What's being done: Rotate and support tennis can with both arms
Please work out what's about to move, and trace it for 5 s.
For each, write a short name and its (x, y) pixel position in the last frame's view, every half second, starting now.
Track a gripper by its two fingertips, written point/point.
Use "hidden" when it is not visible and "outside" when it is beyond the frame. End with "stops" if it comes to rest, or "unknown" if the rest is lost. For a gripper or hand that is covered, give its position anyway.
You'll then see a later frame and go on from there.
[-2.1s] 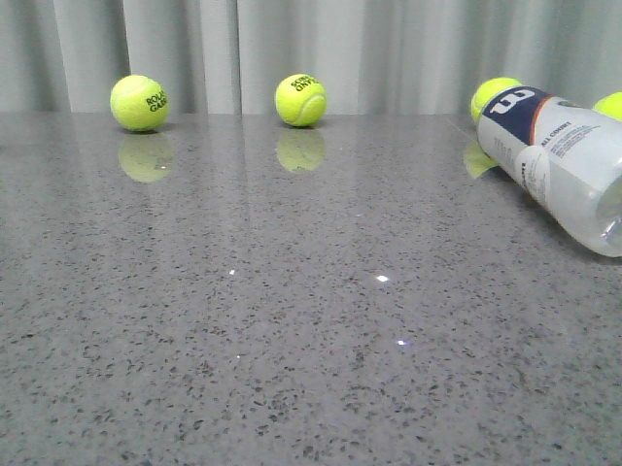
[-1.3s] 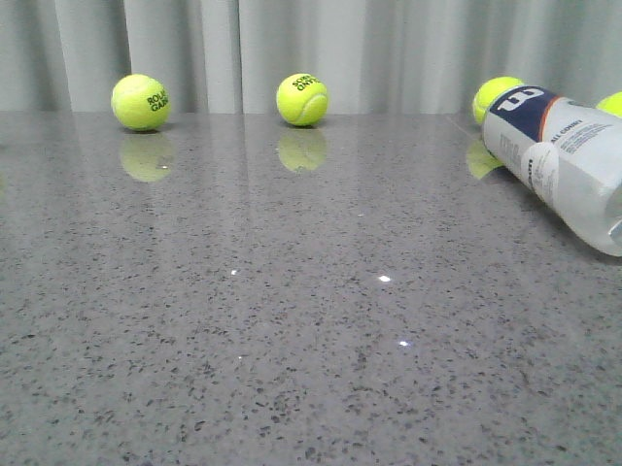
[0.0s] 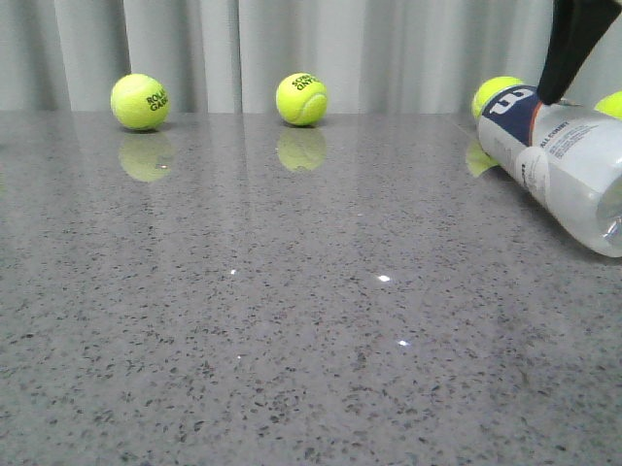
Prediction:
Wilson tennis ball can: (558, 163) (514, 106) (457, 74) (374, 134) (368, 163) (362, 163) stops
robot's right gripper: (596, 125)/outside (562, 206)/outside (451, 125)/(473, 113) (401, 211)/(392, 182) (402, 220)/(391, 185) (413, 189)/(400, 154) (463, 12)/(462, 11) outside outside outside outside

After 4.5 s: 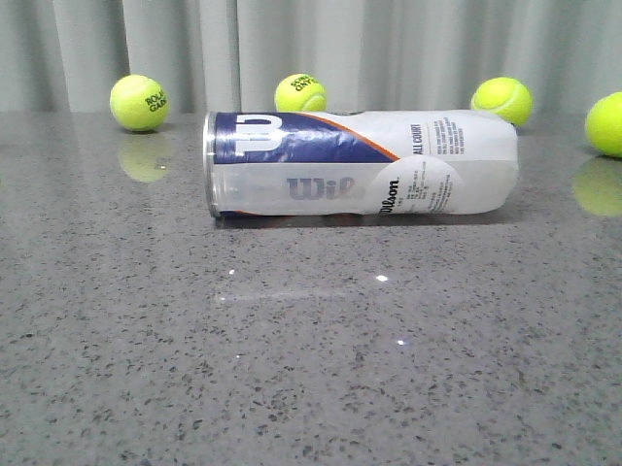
Wilson tennis ball can: (362, 163) (362, 163) (362, 163) (362, 163) (371, 157) (381, 150) (383, 73) (286, 2) (227, 34) (200, 56) (211, 59)
robot's left gripper: outside outside outside outside (233, 144)/(270, 76) (343, 140)/(352, 103) (350, 76)/(352, 66) outside outside outside outside

